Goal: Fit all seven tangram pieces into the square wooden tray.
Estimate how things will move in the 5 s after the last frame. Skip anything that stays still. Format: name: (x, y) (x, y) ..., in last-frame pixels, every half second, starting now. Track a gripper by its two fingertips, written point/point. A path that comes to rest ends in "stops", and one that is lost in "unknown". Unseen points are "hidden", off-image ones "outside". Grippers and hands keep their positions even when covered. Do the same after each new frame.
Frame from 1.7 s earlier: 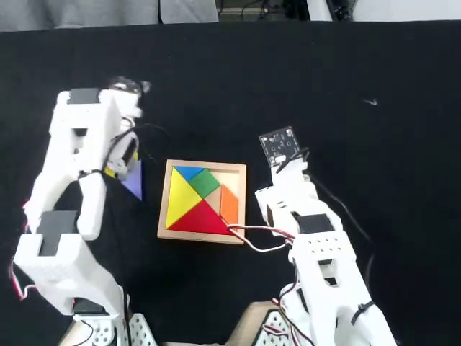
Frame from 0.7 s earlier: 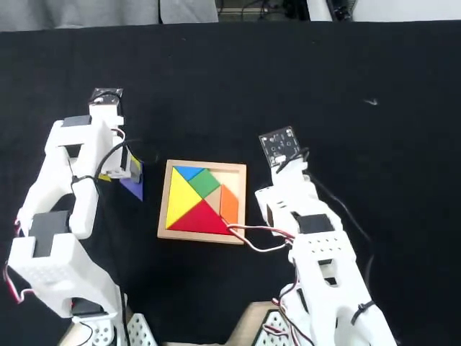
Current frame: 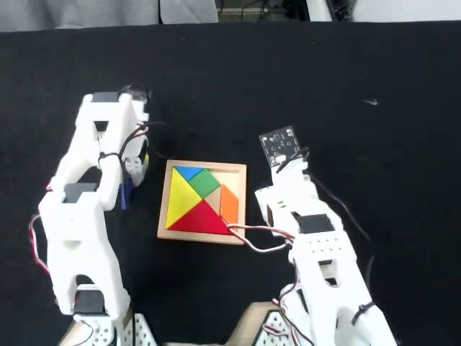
purple triangle piece: (127, 189) (132, 180) (147, 179) (191, 202) (202, 200) (209, 204) (211, 205) (211, 205) (211, 206) (210, 206) (206, 206)
left gripper: (123, 185)/(133, 185) (129, 176)/(139, 176) (144, 174)/(154, 176) (188, 198)/(197, 201) (198, 195)/(208, 199) (186, 192)/(206, 194) (150, 196)/(180, 194) (110, 208)/(142, 202) (77, 218)/(110, 208) (61, 226)/(91, 210) (61, 226)/(91, 210)
right gripper: (275, 204)/(281, 203) (279, 203)/(285, 201) (286, 201)/(292, 200) (301, 199)/(307, 199) (302, 199)/(308, 198) (302, 199)/(308, 198) (282, 205)/(288, 198) (250, 214)/(256, 198) (225, 217)/(229, 195) (214, 213)/(211, 191) (206, 215)/(202, 195)

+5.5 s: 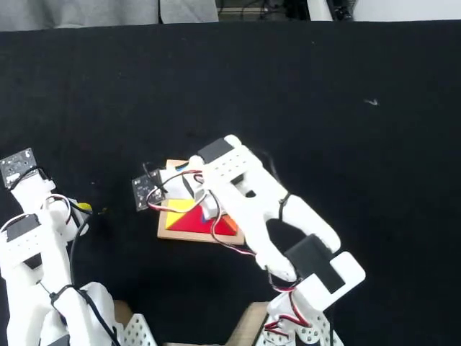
purple triangle piece: (204, 204) (199, 197) (220, 180) (246, 161) (233, 177) (233, 182) (229, 183) (227, 182) (227, 180) stops
right gripper: (205, 209)/(202, 200) (200, 202)/(198, 192) (218, 184)/(220, 176) (241, 163)/(249, 156) (228, 178)/(236, 172) (228, 182)/(236, 176) (223, 184)/(231, 177) (220, 186)/(230, 178) (225, 181)/(233, 174) (227, 169)/(234, 164) (228, 171)/(233, 167)

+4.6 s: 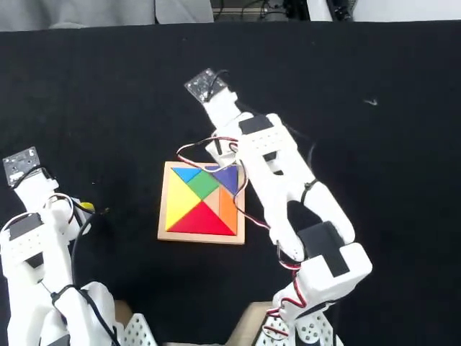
left gripper: (63, 224)/(94, 209) (63, 224)/(94, 209) (63, 224)/(94, 209) (63, 224)/(94, 209) (63, 224)/(94, 209) (82, 207)/(117, 199) (65, 118)/(115, 113) (18, 164)/(86, 160) (27, 220)/(91, 216) (59, 184)/(113, 181) (87, 161)/(130, 159)
right gripper: (228, 166)/(233, 161) (228, 172)/(233, 168) (233, 174)/(238, 171) (242, 174)/(247, 171) (241, 177)/(246, 174) (259, 158)/(265, 156) (298, 130)/(305, 128) (324, 155)/(331, 152) (328, 217)/(334, 216) (311, 181)/(318, 180) (296, 155)/(302, 155)

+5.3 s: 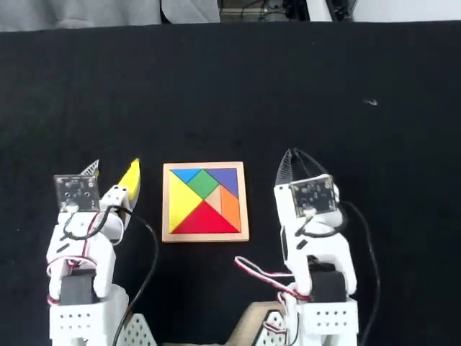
left gripper: (99, 160)/(138, 159) (104, 217)/(143, 216) (105, 221)/(143, 220) (105, 224)/(143, 223) stops
right gripper: (289, 149)/(295, 149) (283, 209)/(289, 208) (284, 217)/(290, 215) (285, 224)/(291, 223) (287, 232)/(292, 231) stops

